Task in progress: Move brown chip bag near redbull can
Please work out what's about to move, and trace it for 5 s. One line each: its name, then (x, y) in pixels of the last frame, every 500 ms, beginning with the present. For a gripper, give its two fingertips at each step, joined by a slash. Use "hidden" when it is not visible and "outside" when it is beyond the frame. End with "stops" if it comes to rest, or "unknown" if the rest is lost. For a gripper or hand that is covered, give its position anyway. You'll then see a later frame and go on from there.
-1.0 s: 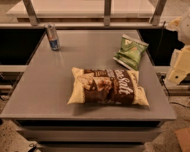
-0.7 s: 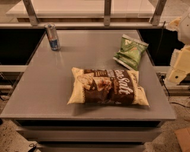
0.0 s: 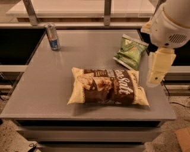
brown chip bag: (107, 87) (107, 87) (107, 87) (107, 87) (107, 87) (107, 87) (107, 86) (106, 84) (101, 78) (95, 68) (89, 60)
robot gripper with yellow fingers: (152, 85)/(142, 30) (137, 90)/(122, 39) (126, 93)/(110, 47) (120, 94)/(103, 52) (115, 97)/(98, 56) (110, 99)/(95, 62) (105, 96)/(97, 73) (100, 89)/(98, 79) (97, 80)/(96, 74) (92, 69)/(91, 64) (87, 61)/(86, 56)

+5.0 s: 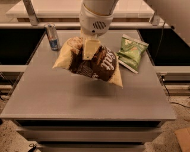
brown chip bag: (89, 60) (87, 56) (88, 52) (89, 49) (91, 45) (88, 43) (85, 41) (83, 39) (81, 38) (80, 39) (79, 41)
robot gripper with yellow fingers: (87, 61)/(86, 56) (85, 56)/(85, 51) (85, 52)/(85, 47) (86, 48)/(86, 44) (87, 44)/(87, 40) (84, 42)/(84, 38) (81, 39)/(81, 36) (79, 37)/(79, 33) (77, 36)/(77, 32) (76, 38)/(76, 31) (76, 41)/(75, 30)

